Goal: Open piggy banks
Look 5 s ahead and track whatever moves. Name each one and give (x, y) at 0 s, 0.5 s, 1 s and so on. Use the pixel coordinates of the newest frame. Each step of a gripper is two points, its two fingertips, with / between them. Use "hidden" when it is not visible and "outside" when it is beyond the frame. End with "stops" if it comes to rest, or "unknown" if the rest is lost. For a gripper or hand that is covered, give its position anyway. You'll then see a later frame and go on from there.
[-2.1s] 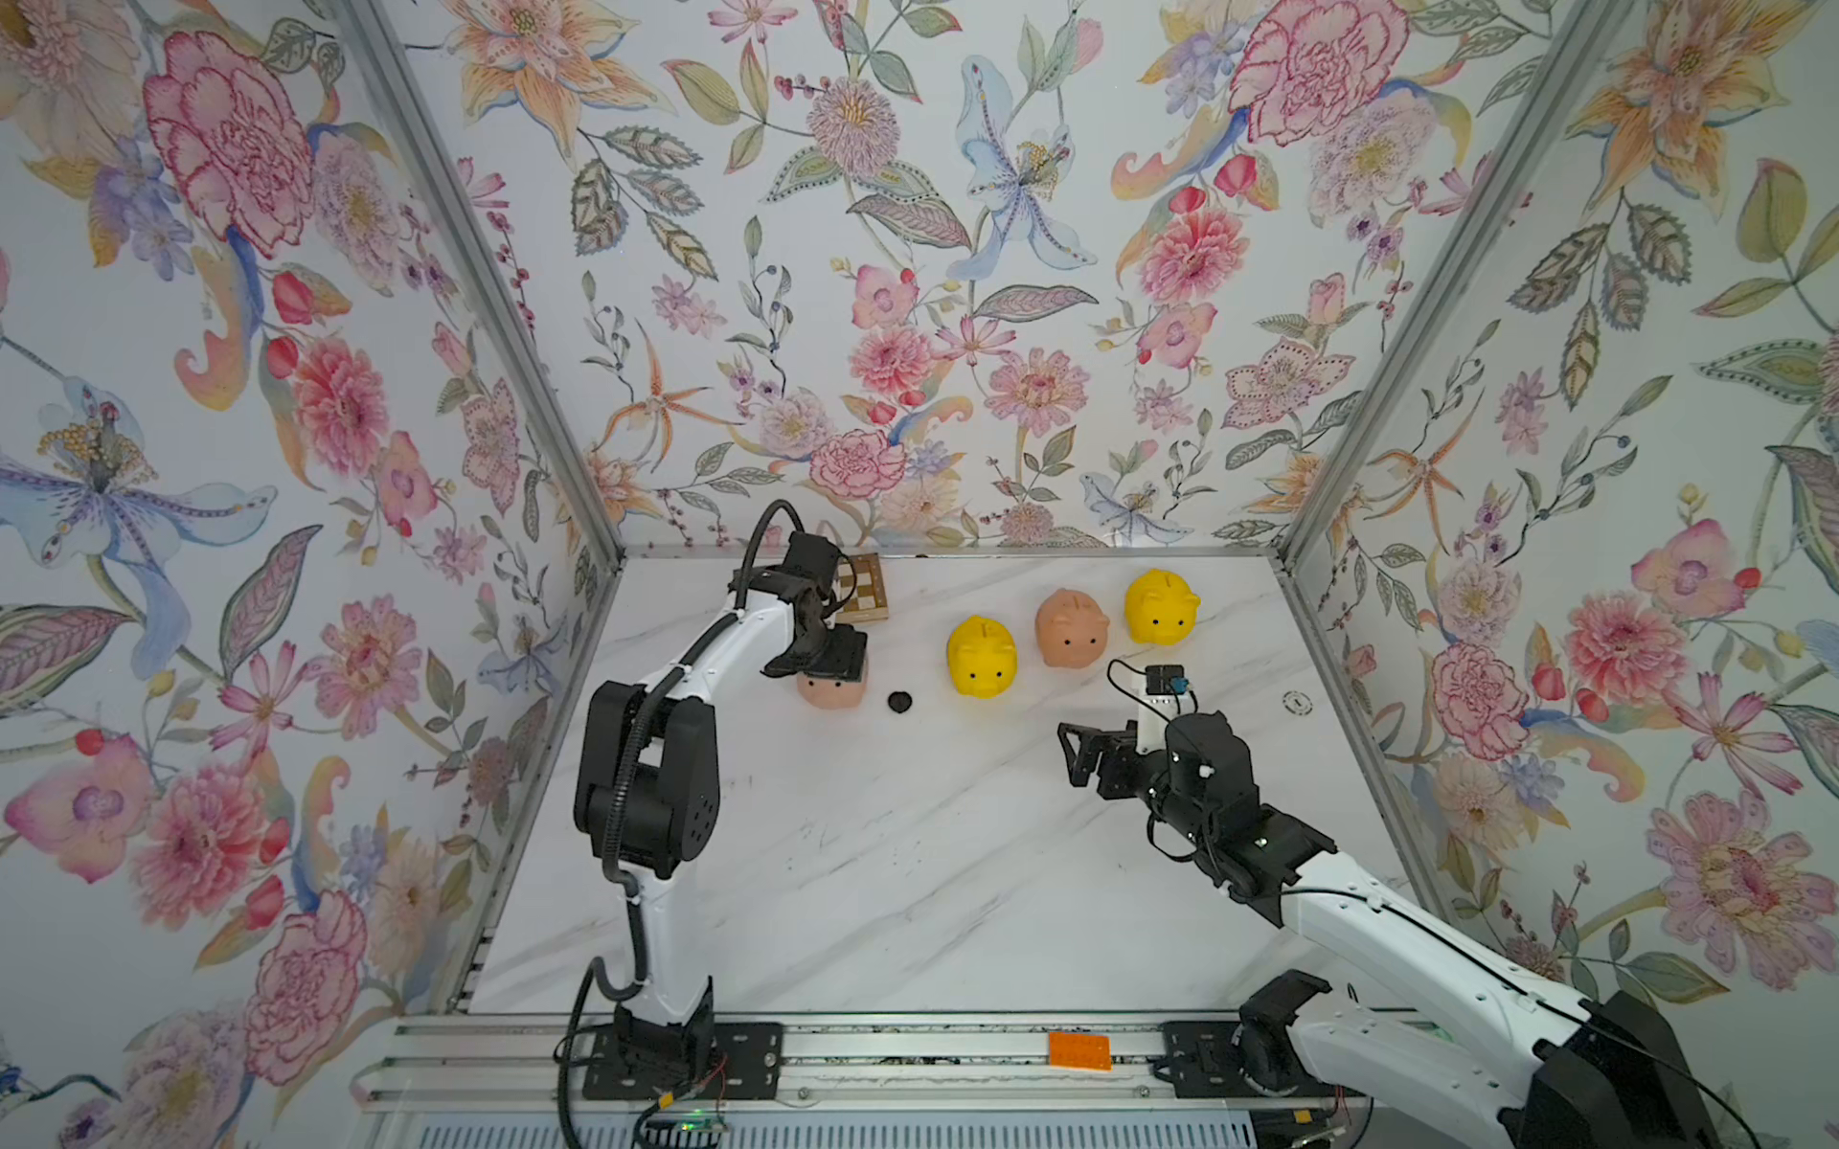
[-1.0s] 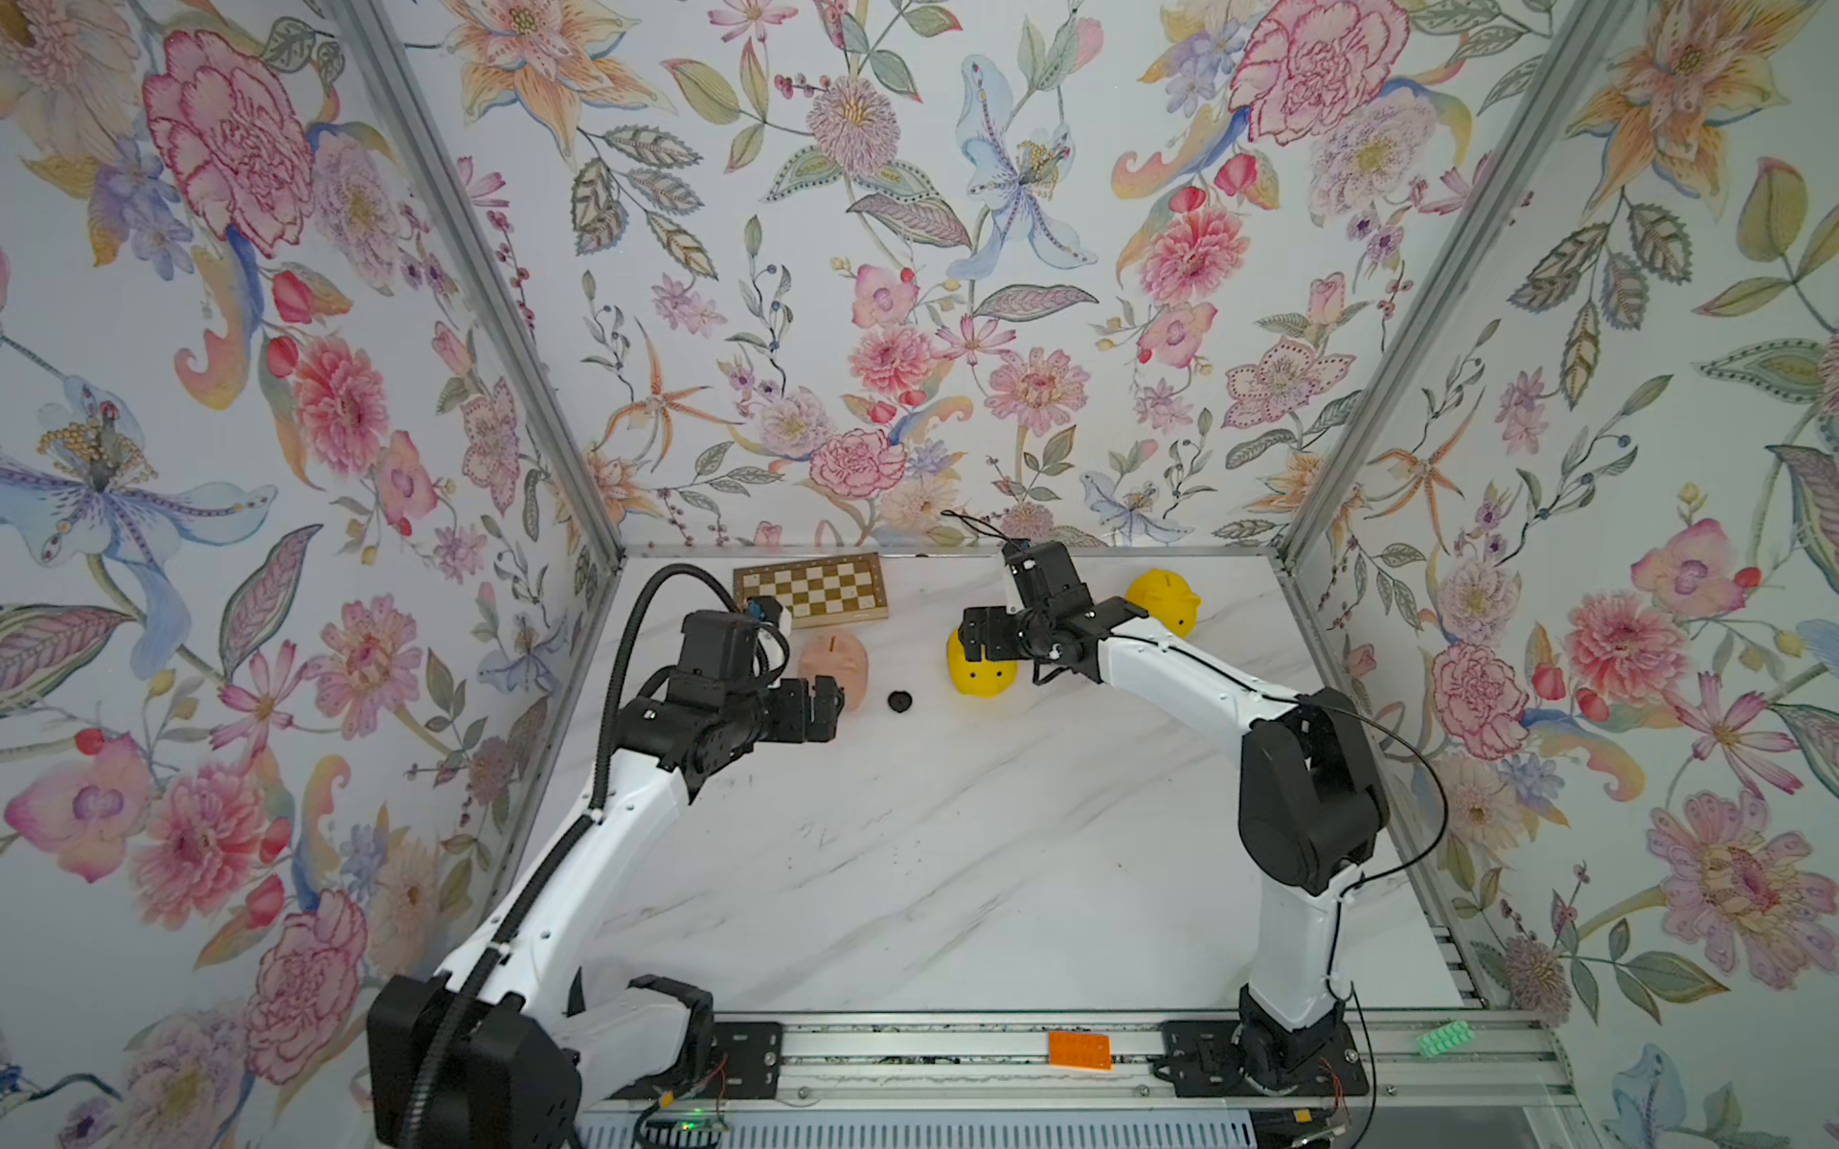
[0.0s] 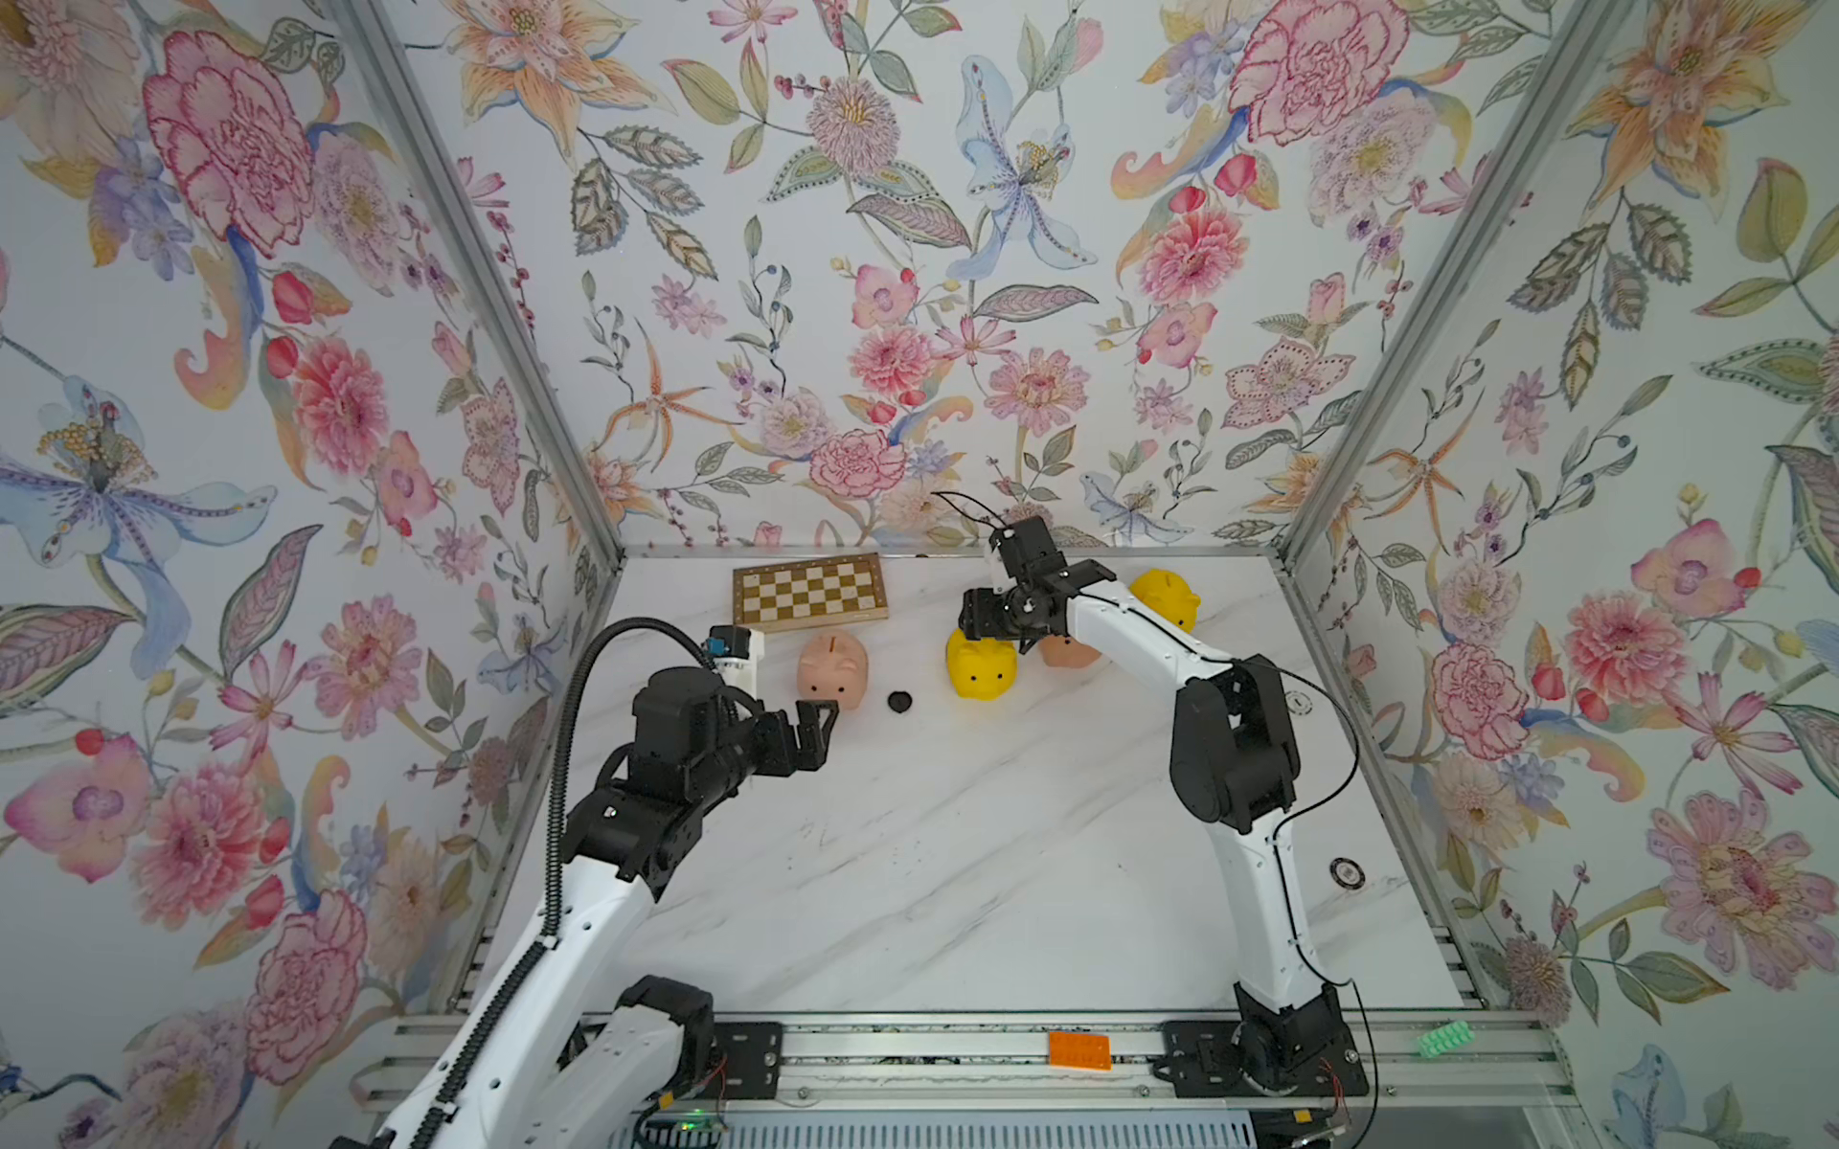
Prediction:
yellow piggy bank: (983, 658) (970, 728) (957, 799) (959, 794) (960, 795) (953, 796) (938, 791) (937, 787) (939, 789) (953, 795) (978, 798)
robot's left gripper: (765, 704)/(835, 706) (779, 707)/(847, 709) (802, 720)/(864, 722) (857, 759)/(922, 773) (919, 765)/(994, 789) (919, 770)/(990, 802) (896, 775)/(969, 802) (902, 765)/(971, 787) (905, 770)/(972, 792) (921, 775)/(983, 795) (935, 786)/(988, 788)
robot's right gripper: (959, 624)/(999, 624) (965, 683)/(1009, 691) (946, 736)/(994, 755) (1001, 689)/(1069, 712) (1078, 732)/(1147, 753) (1101, 741)/(1167, 767) (1092, 737)/(1155, 761) (1085, 737)/(1147, 759) (1064, 733)/(1125, 750) (1056, 736)/(1116, 749) (1044, 718)/(1095, 720)

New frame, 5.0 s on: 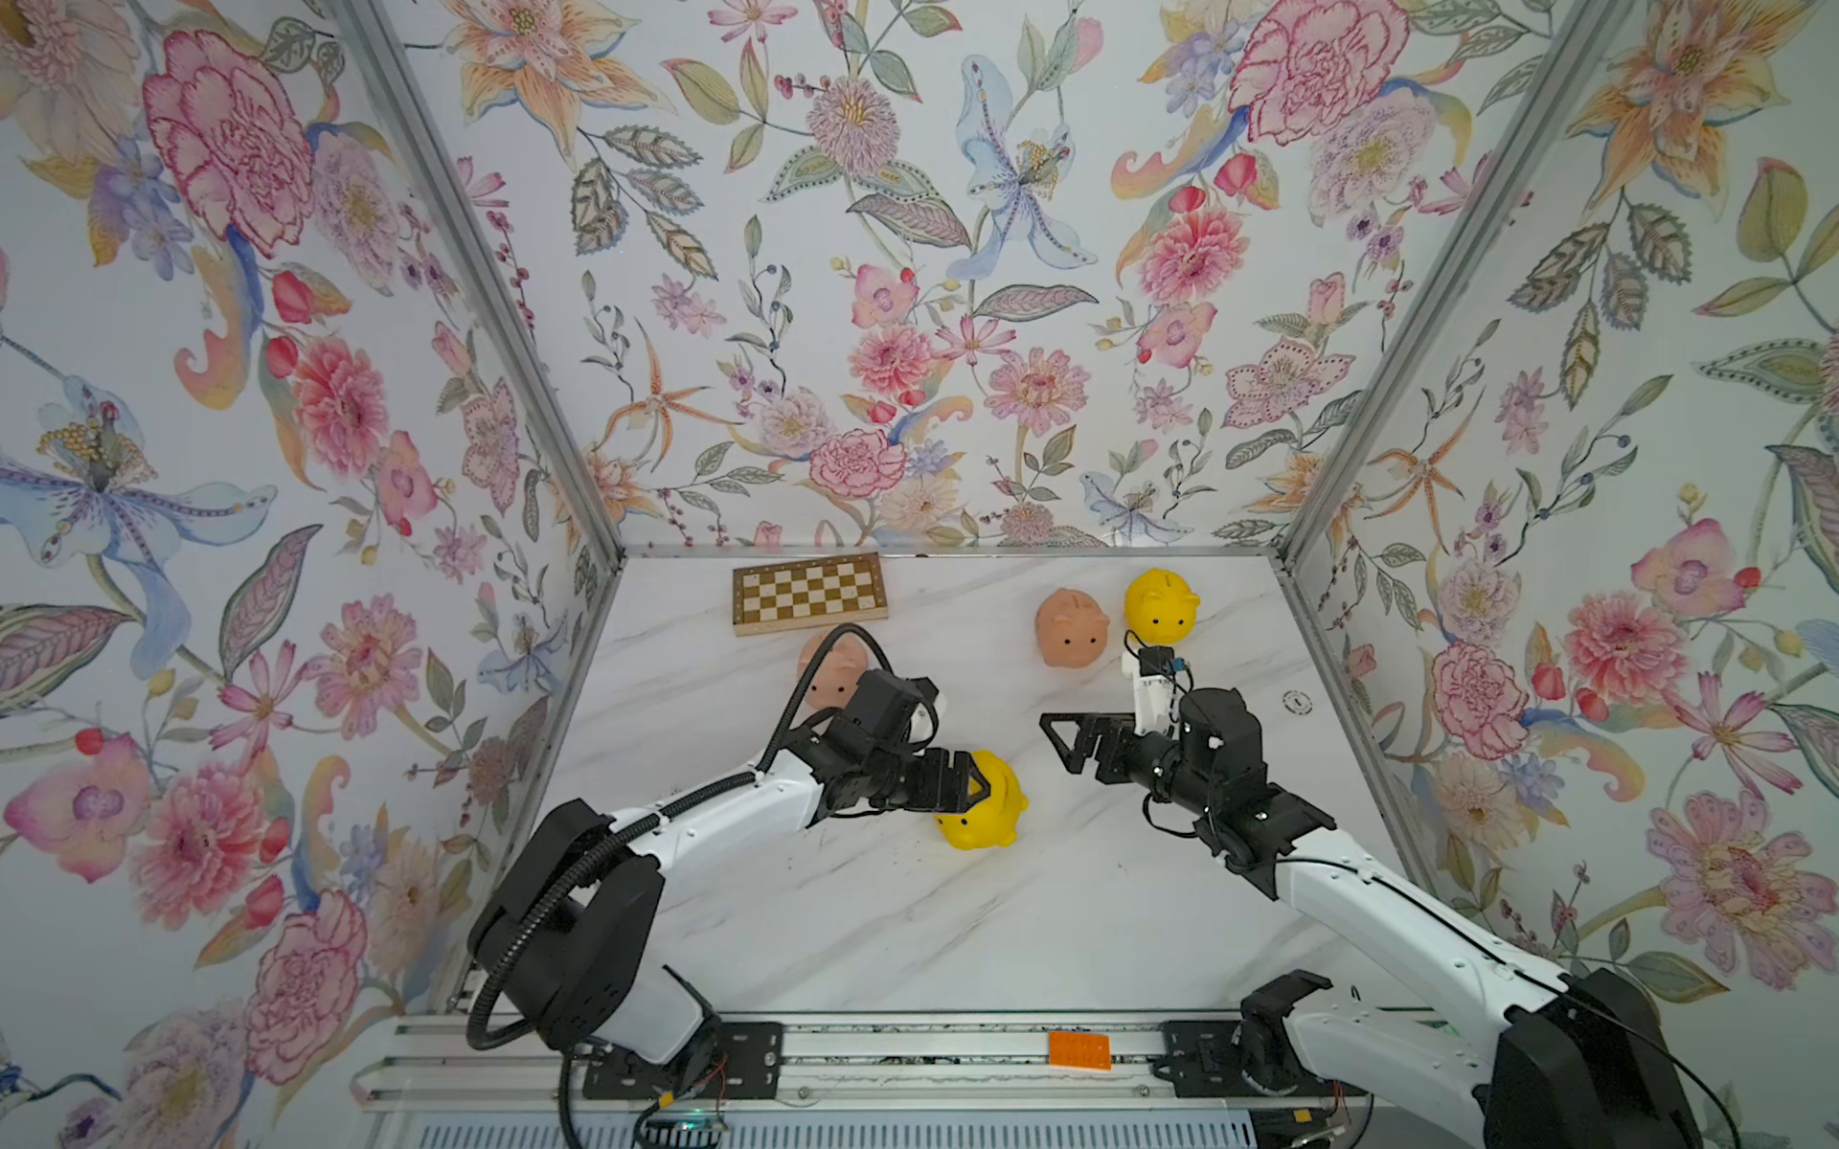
yellow piggy bank: (980, 799) (972, 796) (954, 798) (946, 799) (942, 797) (940, 796) (935, 794) (929, 791) stops
robot's left gripper: (934, 788)/(987, 788) (925, 790)/(982, 784) (914, 784)/(970, 777) (903, 789)/(960, 783) (892, 775)/(953, 778) (889, 776)/(951, 778) (886, 763)/(948, 774) (892, 756)/(954, 771) (898, 763)/(959, 780) (900, 753)/(954, 766) (901, 750)/(953, 762)
robot's right gripper: (1043, 719)/(1093, 720) (1029, 724)/(1075, 723) (1026, 729)/(1071, 727) (1008, 751)/(1054, 750) (988, 805)/(1041, 799) (968, 816)/(1022, 808) (964, 812)/(1018, 803) (963, 809)/(1016, 800) (966, 803)/(1018, 796) (994, 792)/(1023, 787) (961, 790)/(975, 787)

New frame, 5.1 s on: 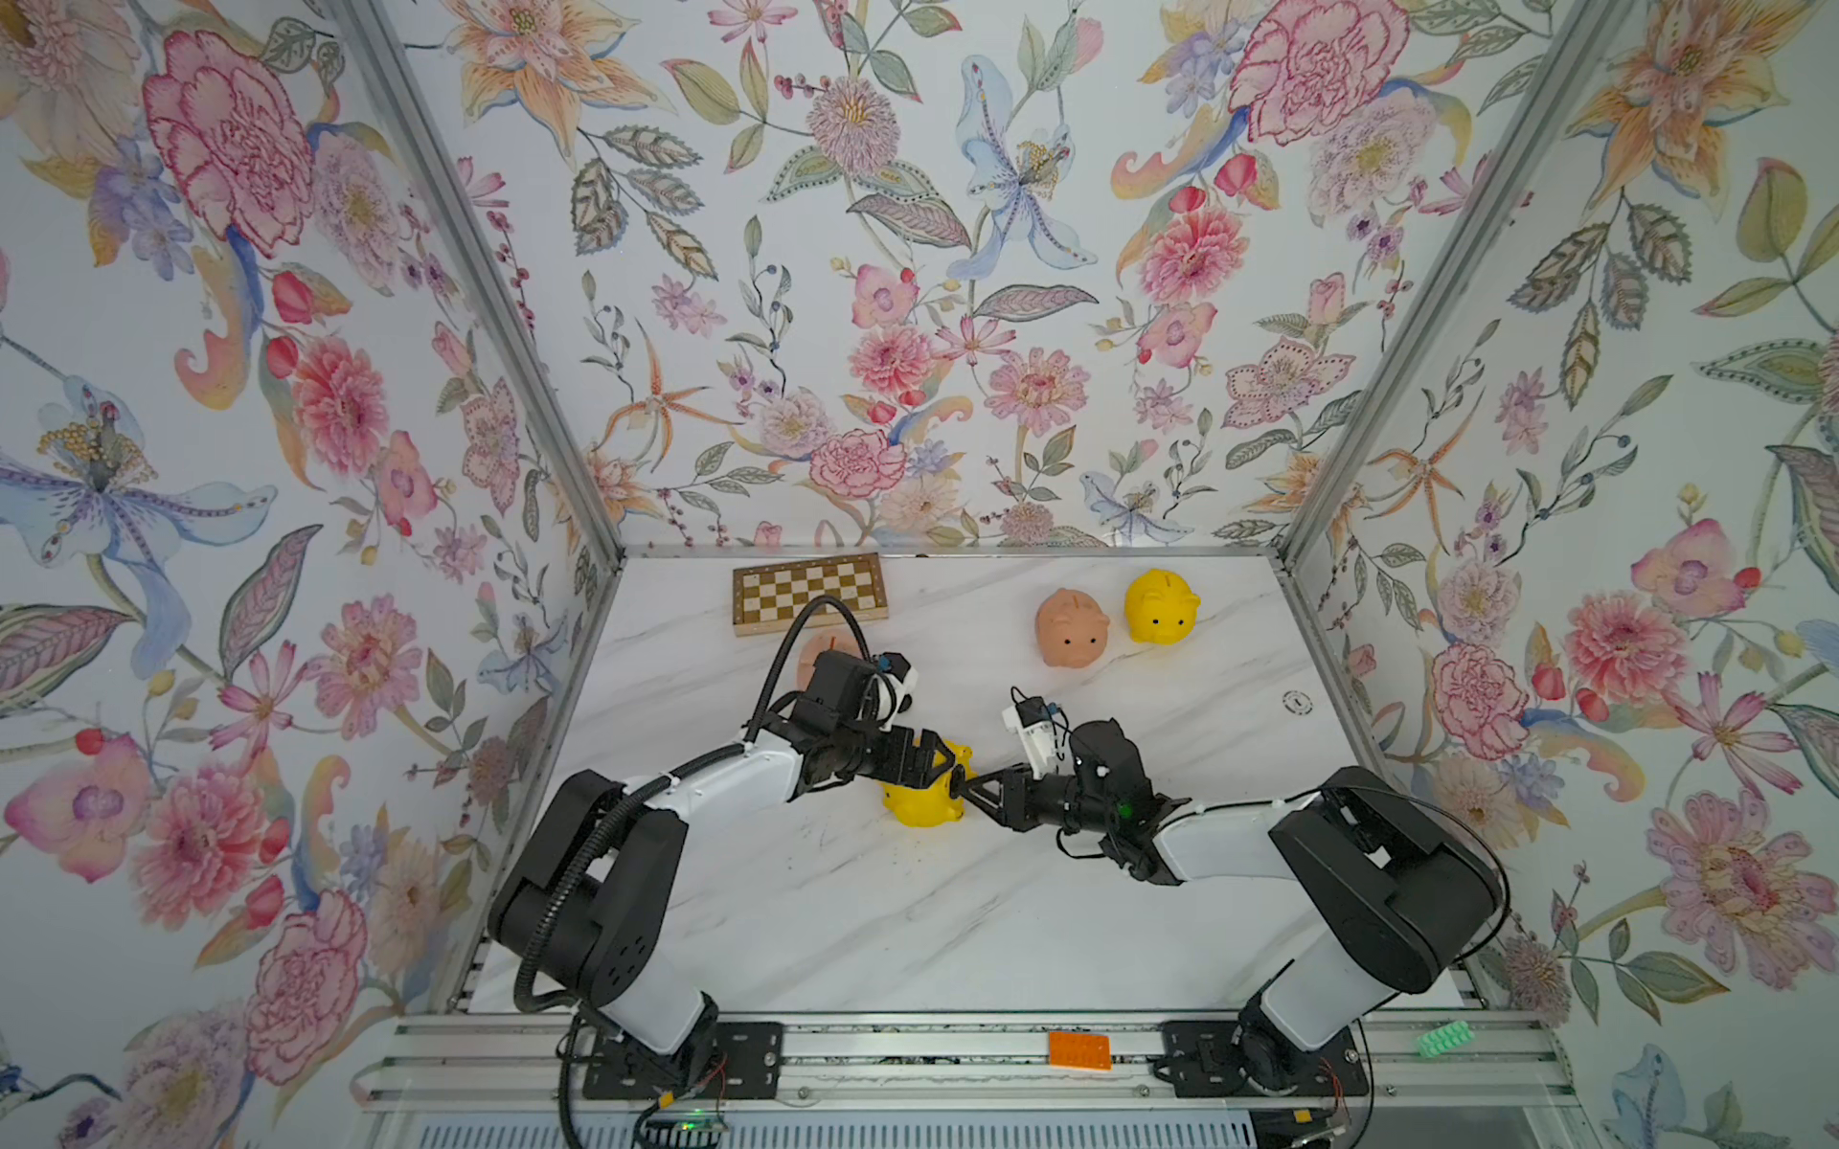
robot's right gripper: (960, 788)/(972, 785) (958, 783)/(965, 781) (953, 785)/(960, 783) (949, 785)/(954, 783) (942, 780)/(945, 778) (935, 774)/(936, 773) (930, 772)/(931, 771) (932, 776)/(933, 774) stops

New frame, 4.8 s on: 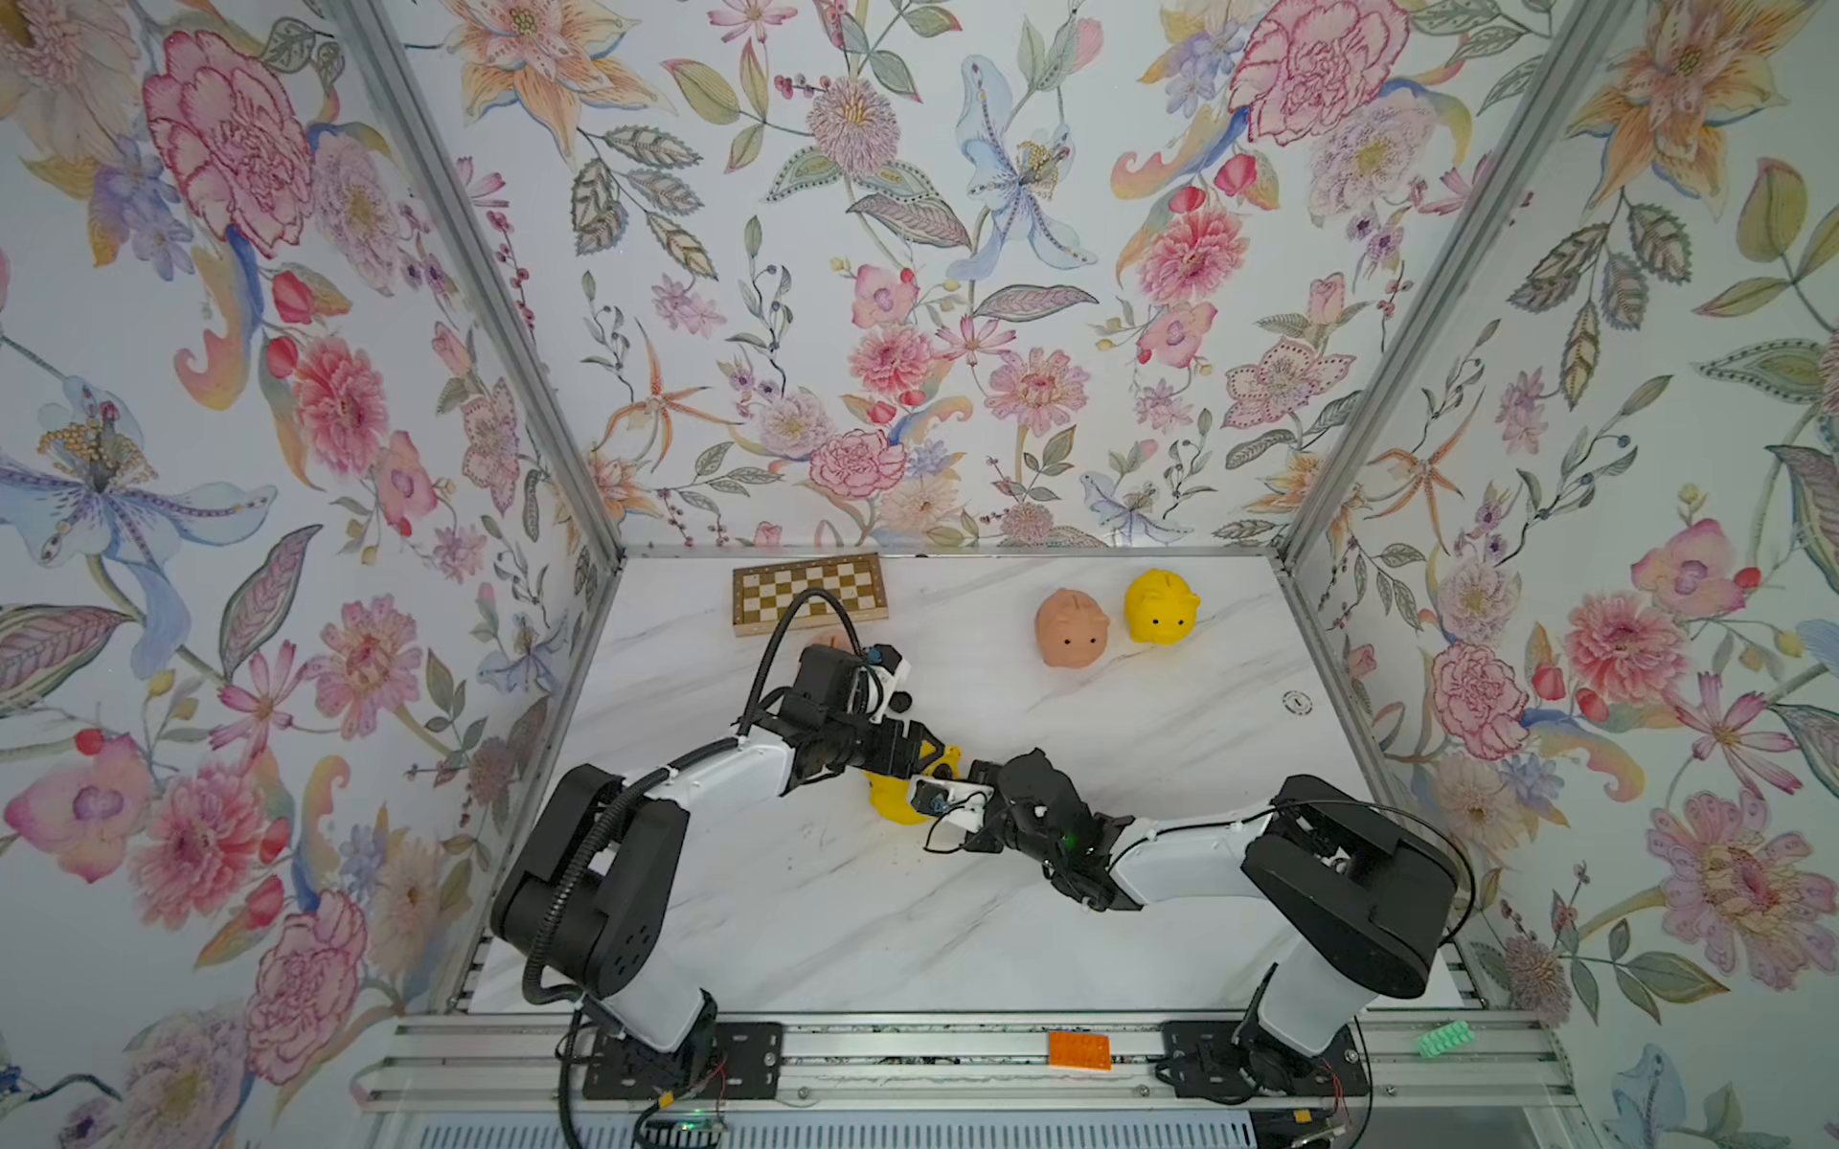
yellow piggy bank: (914, 781) (919, 790) (922, 794) (925, 799) (925, 801) (912, 813) (908, 816) stops
black round plug: (942, 784) (951, 790) (954, 796) (957, 801) (957, 804) (959, 807) (990, 793) (990, 732) (988, 714) (990, 700) (991, 691)
robot's right gripper: (937, 785)/(938, 782) (945, 792)/(946, 790) (951, 801)/(952, 799) (952, 804)/(952, 801) (953, 804)/(953, 802) (956, 811)/(956, 809) (989, 772)/(990, 770) (979, 688)/(981, 687) (983, 700)/(985, 700) (988, 689)/(993, 688) (982, 689)/(1007, 680)

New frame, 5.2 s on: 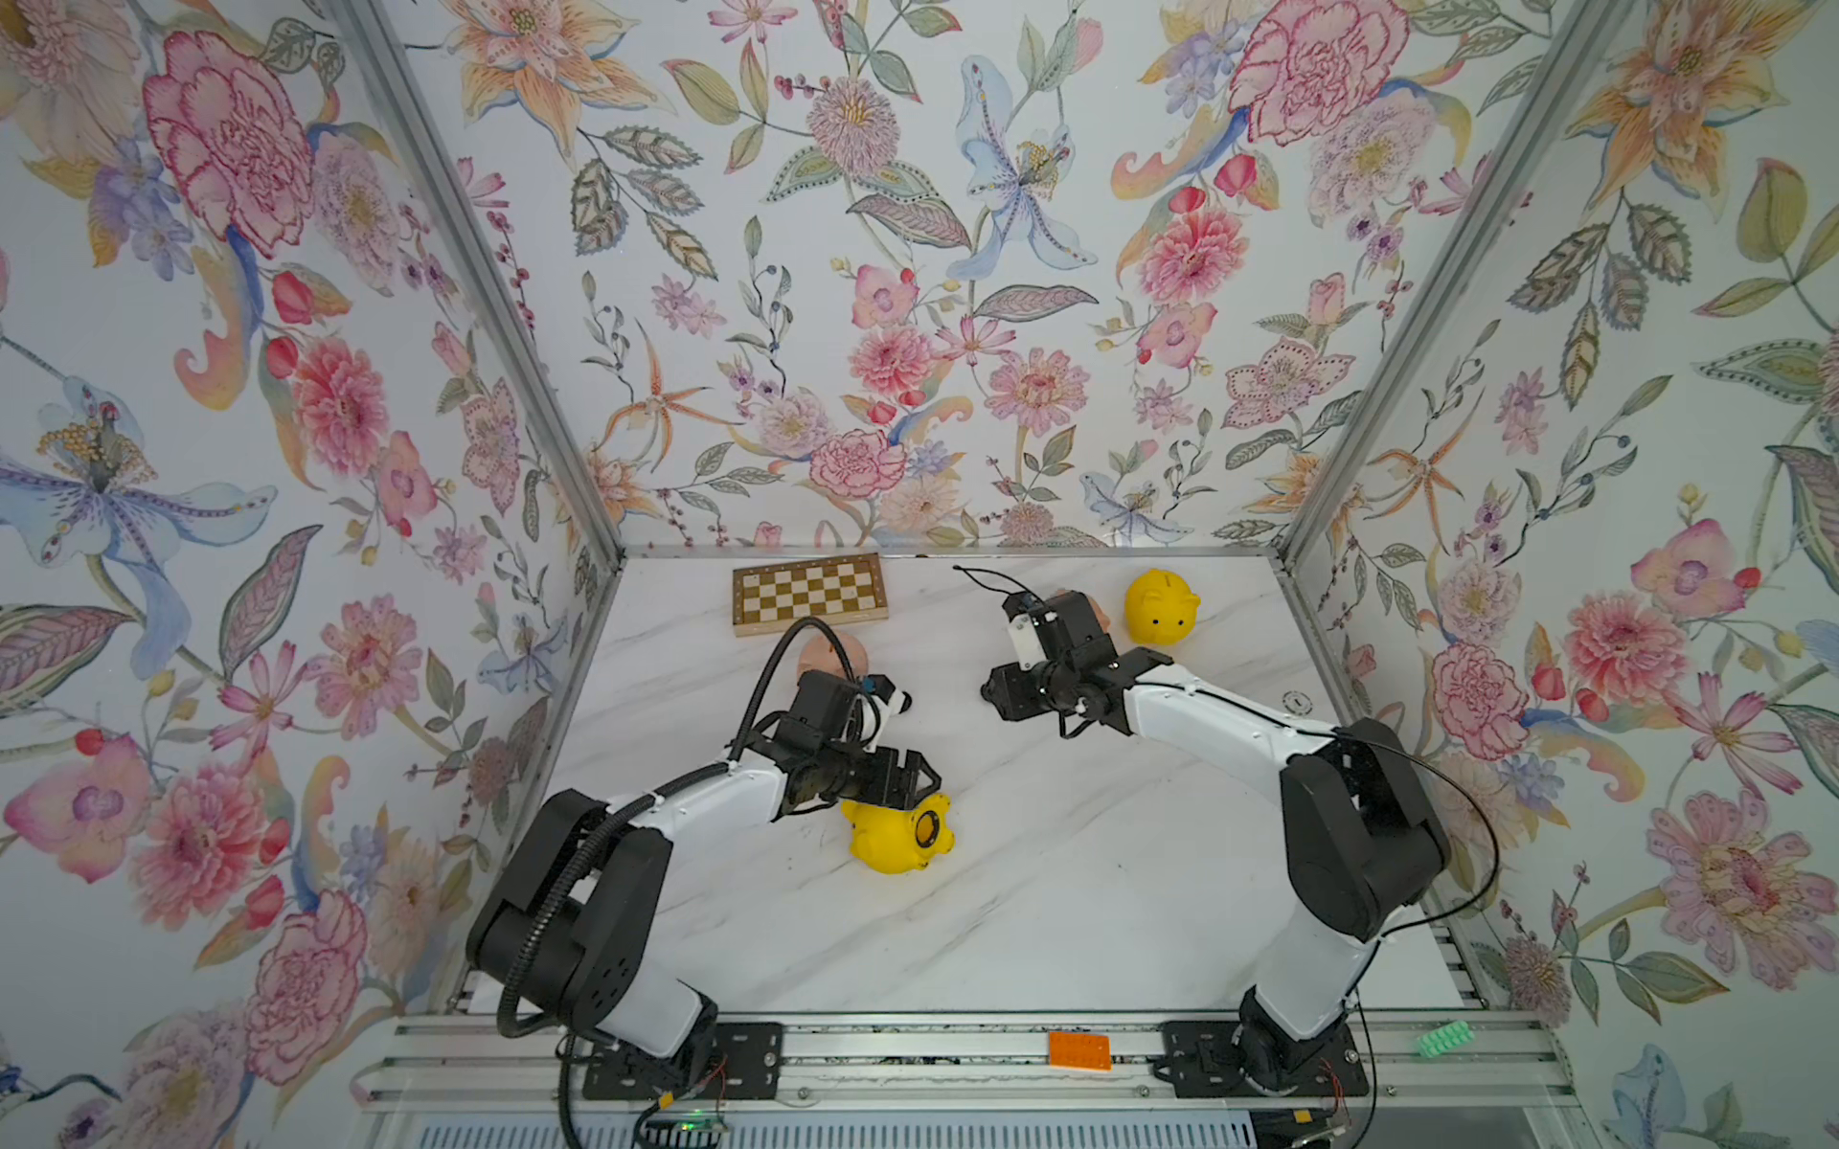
robot's left gripper: (887, 774)/(938, 782) (880, 768)/(934, 775) (873, 766)/(926, 766) (874, 779)/(924, 778) (868, 787)/(920, 785) (844, 786)/(900, 780) (822, 806)/(879, 790) (836, 824)/(886, 807) (847, 829)/(891, 811) (855, 836)/(893, 812) (862, 846)/(898, 819)
robot's right gripper: (985, 692)/(1017, 683) (955, 793)/(986, 778) (913, 922)/(935, 894) (893, 927)/(917, 905) (882, 893)/(908, 875) (876, 859)/(906, 848) (888, 839)/(908, 838) (902, 821)/(913, 826) (903, 814)/(914, 823) stops

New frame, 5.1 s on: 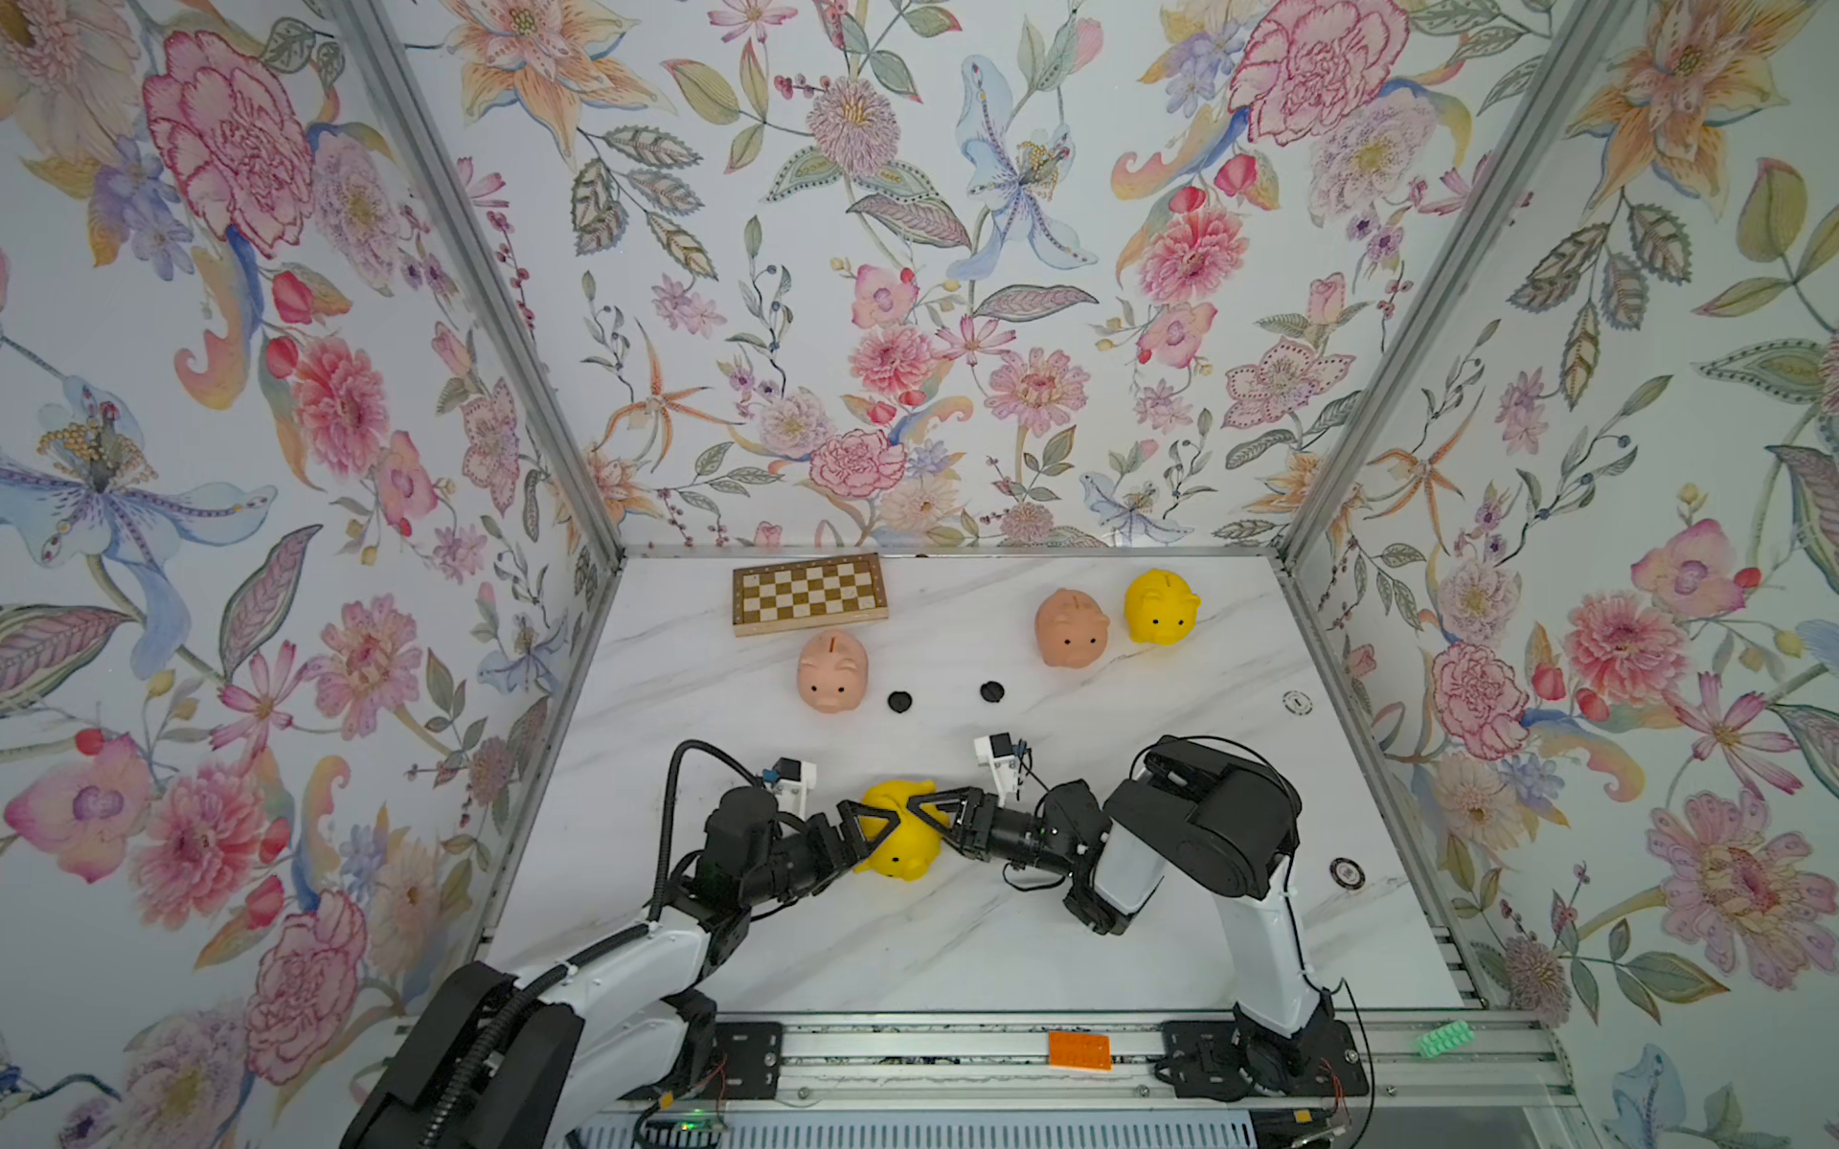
yellow piggy bank: (899, 827) (897, 824) (892, 820) (886, 811) (874, 789) (857, 767) (873, 741) (913, 692) (946, 646) (943, 657) (948, 666)
robot's left gripper: (862, 847)/(898, 820) (866, 860)/(900, 829) (865, 857)/(894, 830) (852, 848)/(891, 825) (836, 816)/(887, 803) (810, 789)/(871, 787) (826, 749)/(888, 754) (877, 695)/(935, 703) (913, 641)/(969, 649) (909, 650)/(965, 660) (915, 658)/(970, 669)
robot's right gripper: (910, 804)/(918, 815) (909, 804)/(917, 815) (911, 799)/(918, 811) (921, 797)/(930, 810) (935, 780)/(957, 786) (975, 762)/(1033, 752) (1018, 753)/(1083, 748) (1038, 770)/(1102, 766) (1059, 769)/(1123, 766) stops

